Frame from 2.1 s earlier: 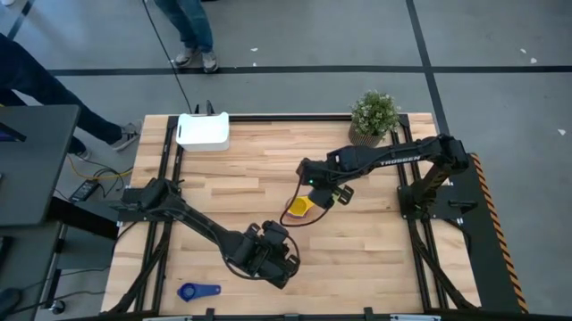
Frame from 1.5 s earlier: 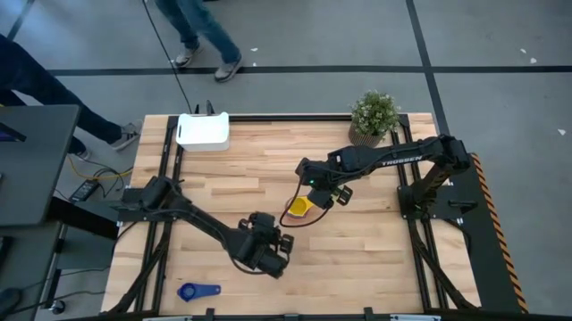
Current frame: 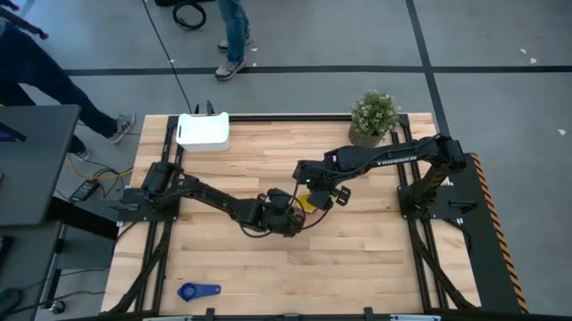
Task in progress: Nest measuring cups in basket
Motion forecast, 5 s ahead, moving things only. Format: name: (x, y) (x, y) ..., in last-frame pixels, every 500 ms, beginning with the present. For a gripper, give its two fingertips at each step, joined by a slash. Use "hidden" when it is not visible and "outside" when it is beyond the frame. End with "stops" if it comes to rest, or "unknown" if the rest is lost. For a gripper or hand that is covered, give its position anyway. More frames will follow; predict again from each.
green measuring cup: (326, 194) (317, 199) (316, 198) (314, 196) (312, 193) (314, 192) (316, 193) stops
robot's left gripper: (290, 205)/(294, 207) (278, 215)/(282, 217) (277, 217)/(281, 219) (269, 211)/(273, 213) (283, 205)/(287, 208) (288, 207)/(291, 210) (288, 211)/(291, 214) stops
robot's right gripper: (312, 193)/(311, 193) (308, 198)/(307, 198) (307, 196)/(306, 196) (300, 191)/(300, 190) (300, 189)/(299, 189) (304, 188)/(303, 187) (309, 192)/(308, 192) (306, 193)/(305, 193) (306, 197)/(304, 196) (307, 196)/(303, 194) (311, 193)/(308, 191)

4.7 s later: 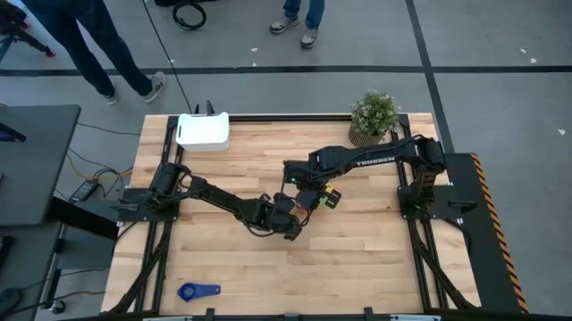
robot's left gripper: (288, 212)/(291, 215) (288, 212)/(291, 215) (288, 212)/(291, 215) (287, 212)/(290, 215) (286, 212)/(289, 215) (287, 210)/(291, 213) (288, 209)/(290, 212) (287, 209)/(290, 212) (281, 197)/(284, 201) (279, 187)/(279, 188) (276, 176)/(276, 177)
robot's right gripper: (308, 197)/(304, 195) (308, 193)/(304, 191) (308, 190)/(307, 189) (310, 192)/(308, 191) (307, 199)/(306, 199) (311, 195)/(310, 194) (311, 195)/(306, 192) (312, 189)/(307, 185) (334, 204)/(333, 204) (343, 201)/(343, 201) (355, 171)/(355, 171)

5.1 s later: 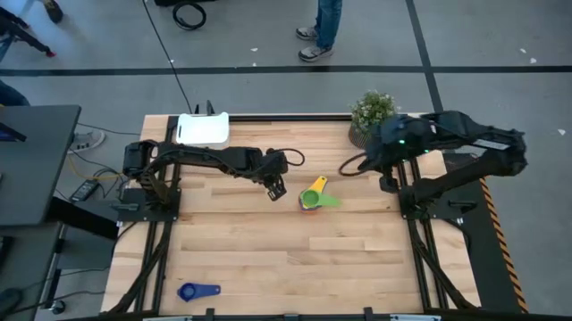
robot's left gripper: (276, 176)/(276, 177) (280, 172)/(280, 173) (288, 164)/(288, 164) (296, 175)/(296, 175) (302, 186)/(302, 186) (303, 189)/(303, 189) (304, 190)/(304, 190) (279, 181)/(279, 181) (233, 194)/(233, 194) (211, 240)/(212, 240) (183, 272)/(184, 273)
robot's right gripper: (358, 170)/(358, 169) (340, 182)/(340, 182) (329, 208)/(329, 208) (327, 213)/(327, 213) (329, 203)/(329, 203) (328, 193)/(328, 193) (326, 189)/(326, 189) (335, 183)/(335, 183) (344, 169)/(344, 169) (345, 178)/(345, 178) (345, 180)/(345, 180)

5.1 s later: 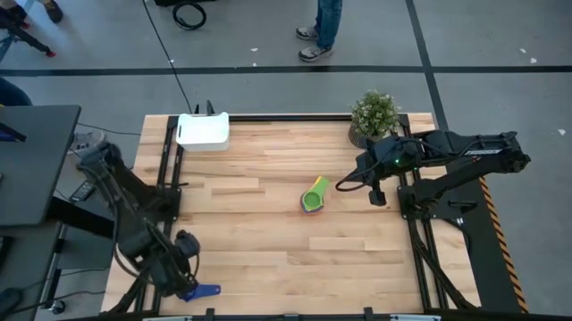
blue measuring cup: (197, 291) (197, 291) (197, 291) (197, 291) (197, 291) (197, 291) (197, 292) (205, 288) (228, 267) (272, 226) (298, 189)
robot's left gripper: (183, 275)/(184, 276) (181, 287)/(181, 288) (184, 283)/(187, 288) (185, 280)/(188, 287) (183, 281)/(186, 289) (185, 282)/(187, 290) (185, 286)/(185, 289) (195, 282)/(195, 283) (217, 267)/(218, 268) (263, 232)/(263, 232) (292, 194)/(292, 194)
robot's right gripper: (345, 180)/(345, 180) (344, 180)/(344, 180) (344, 180)/(344, 180) (344, 180)/(344, 180) (344, 180)/(344, 180) (343, 179)/(343, 179) (343, 179)/(343, 179) (343, 179)/(343, 179) (344, 177)/(344, 177) (346, 174)/(346, 173) (347, 162)/(347, 162)

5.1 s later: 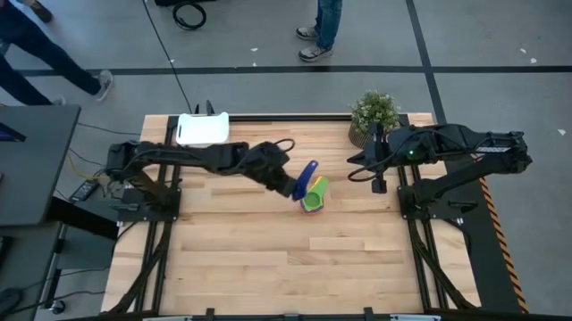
blue measuring cup: (304, 182) (319, 181) (317, 187) (315, 192) (315, 194) (316, 197) stops
robot's left gripper: (296, 191)/(296, 191) (310, 189)/(311, 189) (305, 194)/(305, 194) (305, 198)/(305, 198) (305, 197)/(307, 197) (307, 198)/(309, 199) (308, 196)/(309, 197) (306, 192)/(311, 194) (301, 193)/(302, 193) (289, 175)/(289, 175) (283, 173)/(283, 173)
robot's right gripper: (348, 161)/(348, 160) (351, 152)/(351, 152) (351, 152)/(351, 151) (350, 152)/(350, 151) (350, 152)/(350, 151) (350, 152)/(351, 151) (351, 152)/(351, 151) (350, 153)/(350, 152) (354, 175)/(354, 175) (342, 191)/(342, 191) (336, 190)/(336, 190)

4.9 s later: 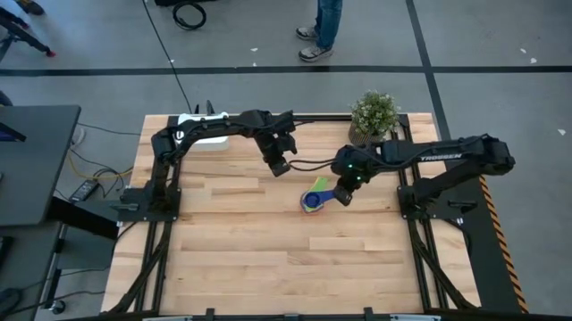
robot's left gripper: (283, 173)/(283, 173) (287, 173)/(287, 173) (293, 182)/(293, 182) (302, 189)/(302, 189) (305, 195)/(305, 195) (306, 195)/(306, 195) (297, 187)/(297, 187) (288, 177)/(288, 177) (280, 183)/(280, 183) (268, 193)/(268, 193) (251, 193)/(251, 193)
robot's right gripper: (333, 192)/(333, 192) (342, 197)/(342, 197) (338, 208)/(338, 208) (333, 200)/(333, 200) (329, 192)/(329, 192) (328, 189)/(328, 189) (329, 189)/(329, 189) (339, 185)/(339, 185) (336, 180)/(336, 180) (337, 177)/(336, 175) (337, 171)/(337, 164)

